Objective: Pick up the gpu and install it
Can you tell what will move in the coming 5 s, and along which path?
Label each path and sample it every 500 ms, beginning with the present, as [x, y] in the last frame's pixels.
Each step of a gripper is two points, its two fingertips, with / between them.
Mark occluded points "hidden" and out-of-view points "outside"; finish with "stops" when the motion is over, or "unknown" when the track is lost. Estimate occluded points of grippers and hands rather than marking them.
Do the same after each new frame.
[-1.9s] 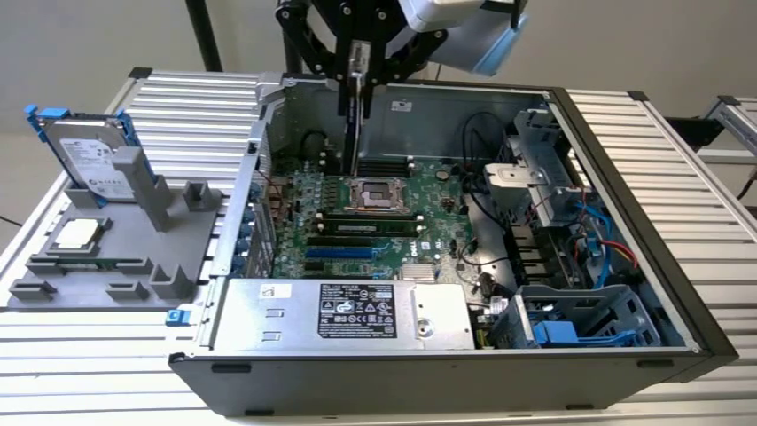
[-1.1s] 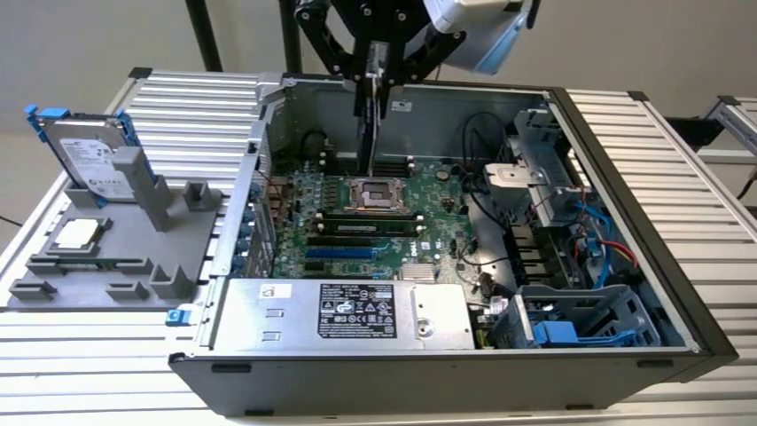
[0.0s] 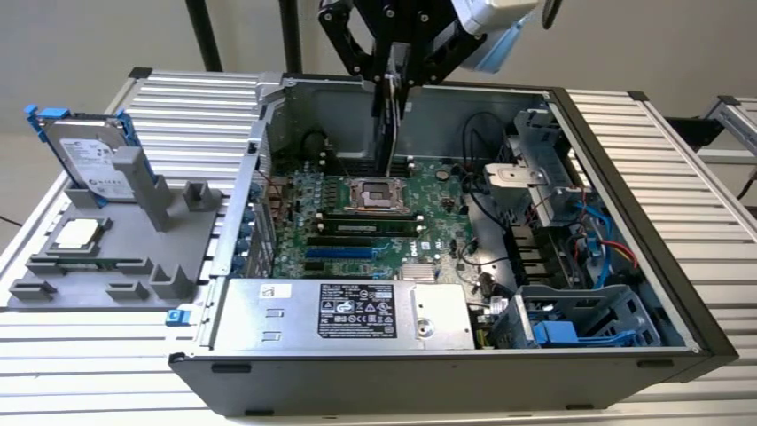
graphics card with black cooler: [388, 112] [394, 112] [400, 113] stops
gripper: [396, 114]/[377, 112] [403, 114]/[384, 112] [410, 114]/[391, 112] stops

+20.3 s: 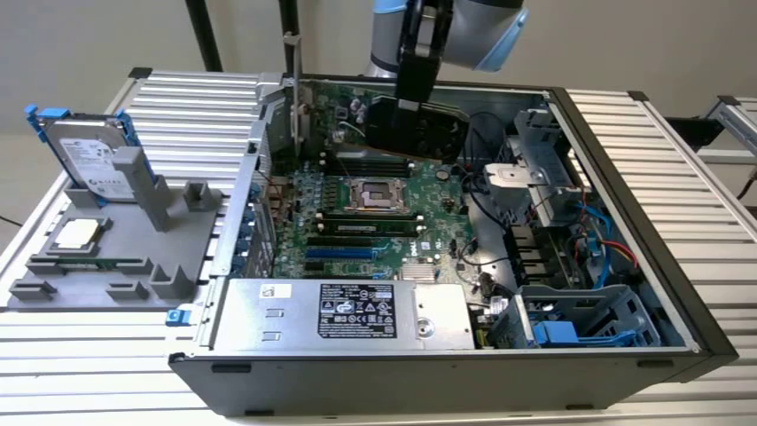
graphics card with black cooler: [378, 120] [378, 121] [378, 122] [379, 123] [380, 124] [380, 126] [380, 127] [380, 129] [382, 133] stops
gripper: [405, 117]/[404, 128] [405, 117]/[405, 128] [405, 117]/[406, 128] [405, 117]/[407, 129] [405, 118]/[408, 129] [405, 118]/[408, 129] [405, 118]/[408, 130] [405, 122]/[407, 133] [404, 126]/[407, 137] [408, 129]/[411, 140] [408, 132]/[411, 143]

